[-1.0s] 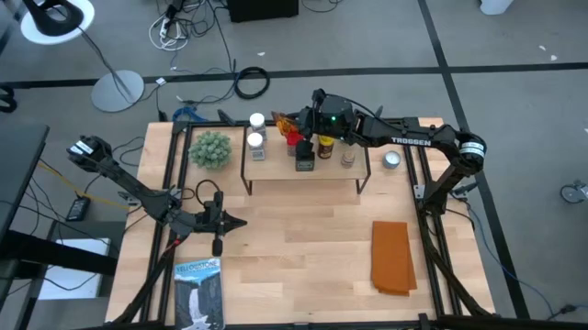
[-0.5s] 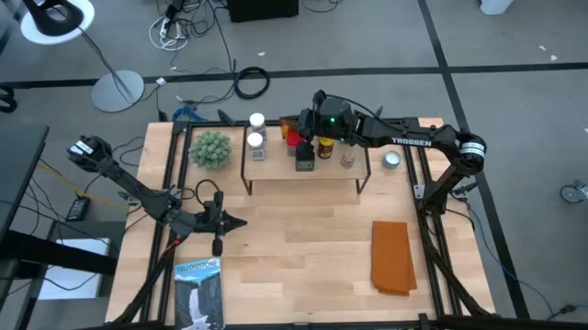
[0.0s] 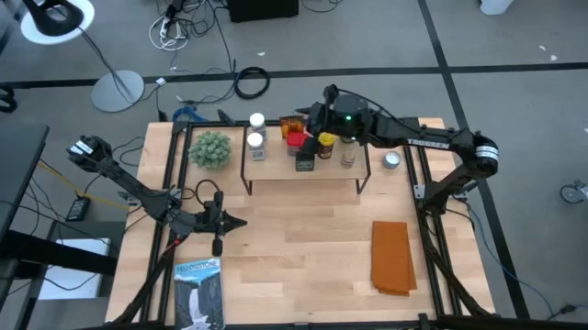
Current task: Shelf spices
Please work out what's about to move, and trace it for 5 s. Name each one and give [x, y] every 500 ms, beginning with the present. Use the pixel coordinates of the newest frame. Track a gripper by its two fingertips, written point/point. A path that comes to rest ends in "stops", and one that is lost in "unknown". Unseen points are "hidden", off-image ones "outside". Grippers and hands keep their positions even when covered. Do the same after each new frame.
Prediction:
robot's left gripper: [247, 223]/[247, 224] [247, 223]/[247, 224] [247, 228]/[247, 228] [233, 214]/[233, 215] [227, 208]/[227, 208] stops
robot's right gripper: [293, 117]/[295, 112] [311, 157]/[313, 152] [327, 205]/[328, 200] [331, 216]/[332, 211] [331, 212]/[331, 208] [331, 213]/[332, 208] [333, 213]/[334, 208] [344, 216]/[344, 212] [355, 210]/[355, 206] stops

